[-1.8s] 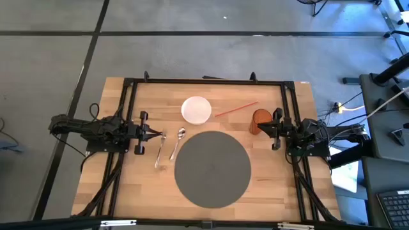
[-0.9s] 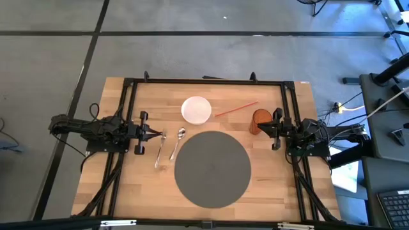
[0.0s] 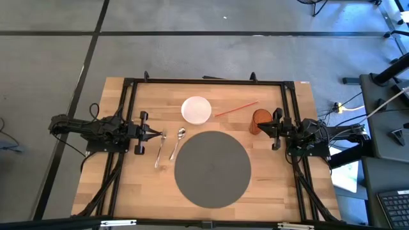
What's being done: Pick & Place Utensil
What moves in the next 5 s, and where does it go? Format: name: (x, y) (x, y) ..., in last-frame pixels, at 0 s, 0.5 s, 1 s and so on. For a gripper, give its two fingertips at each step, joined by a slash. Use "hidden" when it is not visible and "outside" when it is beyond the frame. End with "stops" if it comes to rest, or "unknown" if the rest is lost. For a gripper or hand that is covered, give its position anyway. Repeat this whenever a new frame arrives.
robot's left gripper: (162, 134)/(162, 134) (162, 134)/(162, 134) (162, 134)/(162, 134) (162, 134)/(162, 134) (162, 134)/(162, 134) (162, 134)/(162, 134) (162, 134)/(162, 134) (162, 134)/(162, 134) (158, 133)/(158, 134) (164, 121)/(164, 121) (189, 121)/(189, 121)

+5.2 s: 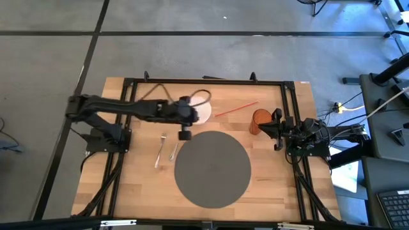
white bowl: (196, 110) (196, 110) (196, 110) (199, 111) (202, 113) (209, 137) (212, 159) (213, 165) stops
robot's left gripper: (199, 119)/(199, 119) (195, 114)/(196, 119) (195, 119)/(196, 126) (196, 119)/(196, 125) (198, 122)/(198, 123) (206, 155)/(206, 155) (205, 182)/(205, 183) (207, 182)/(206, 183) (206, 171)/(204, 174) (197, 123)/(197, 123) (183, 117)/(183, 117)

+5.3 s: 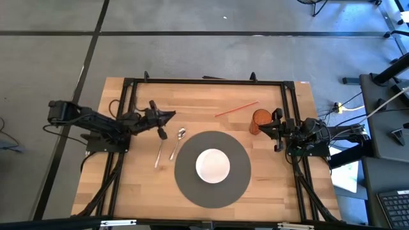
red straw: (236, 109) (236, 109) (236, 109) (236, 109) (236, 109) (236, 109) (236, 108) (235, 108) (234, 104) (231, 97) (240, 95)
robot's right gripper: (259, 128)/(259, 127) (261, 121)/(261, 120) (234, 107)/(234, 107) (228, 112)/(228, 111) (226, 112)/(223, 105) (229, 114)/(226, 108) (229, 114)/(227, 108) (228, 112)/(227, 109) (220, 101)/(220, 101) (200, 95)/(200, 95) (239, 90)/(239, 90)

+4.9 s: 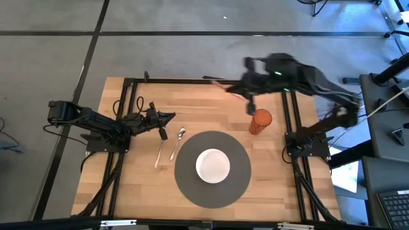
red straw: (229, 91) (262, 100) (264, 107) (258, 115) (256, 117) stops
robot's right gripper: (227, 88)/(227, 88) (266, 99)/(266, 99) (265, 102)/(265, 102) (257, 108)/(257, 108) (255, 111)/(255, 110) (254, 115)/(256, 109) (258, 120)/(260, 112) (263, 130)/(264, 123) (264, 132)/(264, 124) (263, 132)/(263, 124) (262, 129)/(262, 122)

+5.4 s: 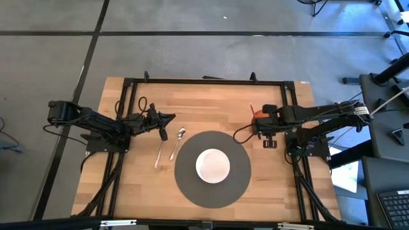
red straw: (256, 118) (249, 127) (244, 136) (240, 140) (238, 140) (236, 141) stops
translucent red cup: (260, 122) (251, 134) (245, 144) (243, 148) stops
robot's left gripper: (176, 115)/(176, 116) (176, 115)/(176, 116) (176, 115)/(176, 116) (176, 115)/(176, 116) (176, 115)/(176, 116) (176, 115)/(176, 116) (176, 115)/(176, 116) (176, 116)/(176, 117) (176, 116)/(176, 117) (184, 136)/(184, 136) (179, 142)/(180, 143)
robot's right gripper: (262, 129)/(262, 127) (257, 132)/(257, 132) (251, 154)/(251, 154) (247, 154)/(247, 154) (246, 155)/(246, 155) (245, 158)/(245, 157) (243, 158)/(241, 152) (241, 147)/(239, 141) (259, 127)/(259, 127) stops

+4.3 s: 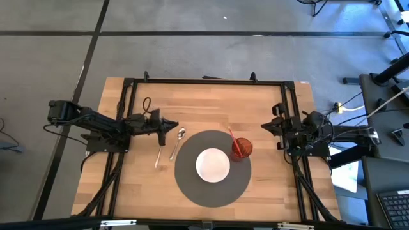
metal spoon: (178, 142) (178, 142) (178, 142) (179, 141) (181, 138) (189, 144) (198, 152) (207, 161) (209, 165) stops
robot's left gripper: (179, 124)/(179, 124) (180, 137)/(181, 137) (179, 142)/(181, 145) (179, 141)/(180, 143) (182, 137)/(182, 137) (197, 147)/(197, 148) (199, 159)/(199, 160) (201, 158)/(201, 159) (202, 157)/(202, 157) (205, 157)/(204, 160) (198, 148)/(198, 149)

